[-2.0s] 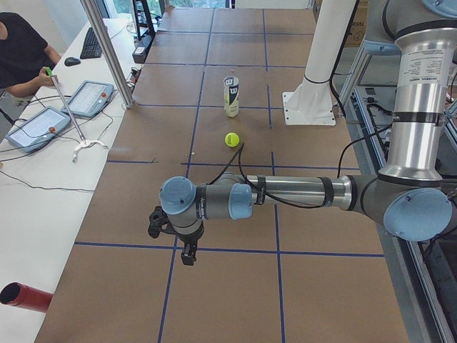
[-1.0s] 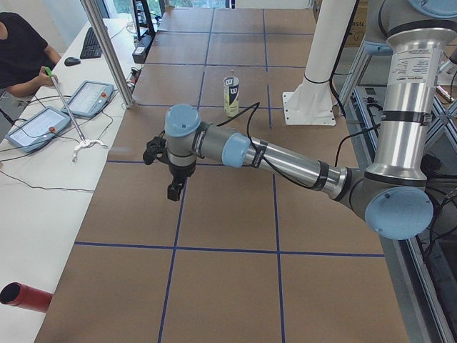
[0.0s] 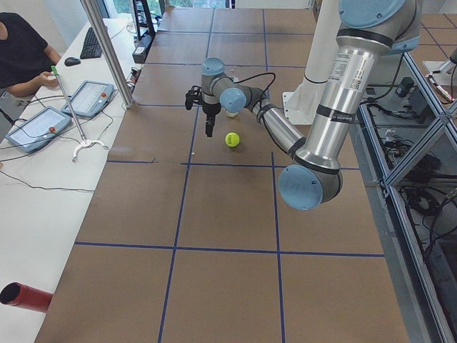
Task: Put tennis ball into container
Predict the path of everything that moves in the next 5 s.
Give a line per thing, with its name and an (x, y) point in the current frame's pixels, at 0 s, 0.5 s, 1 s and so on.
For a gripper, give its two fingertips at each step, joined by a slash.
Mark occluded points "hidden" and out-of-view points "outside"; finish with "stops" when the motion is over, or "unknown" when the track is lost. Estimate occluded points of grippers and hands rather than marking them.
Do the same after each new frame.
yellow tennis ball: (232, 140) (232, 140) (232, 140) (232, 140) (232, 140) (229, 132) (226, 123) (225, 111) (230, 87) (232, 76) (233, 71)
black robot gripper: (208, 136)/(210, 129) (221, 140)/(222, 132) (227, 142)/(228, 135) (230, 144)/(230, 137) (232, 146)/(232, 138) (229, 138)/(229, 130) (225, 129)/(226, 122) (224, 116)/(225, 109) (230, 92)/(231, 85) (233, 81)/(232, 75) (233, 76)/(233, 69)

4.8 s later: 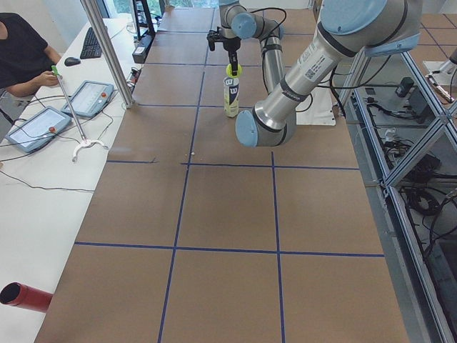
yellow tennis ball: (233, 70) (232, 72) (230, 74) (230, 77) (231, 80) stops
black robot gripper: (234, 75)/(233, 69) (232, 77)/(232, 70) (230, 78)/(230, 72) (230, 79)/(230, 73) (231, 80)/(231, 73) (225, 90)/(225, 83) (192, 137)/(195, 130) (159, 184)/(165, 177) (169, 248)/(175, 241) (180, 265)/(184, 257) (187, 268)/(190, 260)

